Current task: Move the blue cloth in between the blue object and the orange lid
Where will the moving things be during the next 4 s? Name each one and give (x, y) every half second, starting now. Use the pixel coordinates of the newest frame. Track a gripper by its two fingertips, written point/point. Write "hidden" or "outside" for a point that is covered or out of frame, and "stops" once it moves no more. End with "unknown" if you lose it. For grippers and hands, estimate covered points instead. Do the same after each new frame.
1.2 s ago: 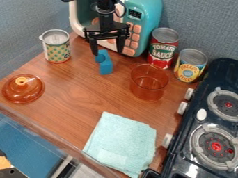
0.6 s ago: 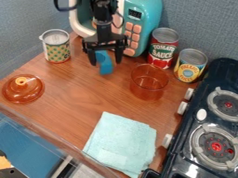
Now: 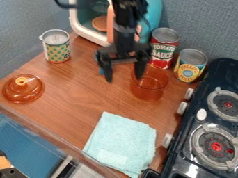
light blue cloth: (122, 143) (122, 143) (122, 143) (122, 142) (120, 134) (106, 114) (90, 96) (76, 82) (73, 73)
blue arch block: (104, 62) (104, 62) (104, 62) (104, 62) (104, 62) (104, 62) (104, 61) (104, 59) (105, 56)
black robot gripper: (109, 81)/(139, 79) (124, 138)/(157, 131) (122, 151)/(153, 146) (118, 157)/(147, 153) (117, 147)/(145, 142) (105, 126)/(129, 118) (90, 107)/(111, 97) (78, 91)/(97, 81) (75, 81)/(93, 72)

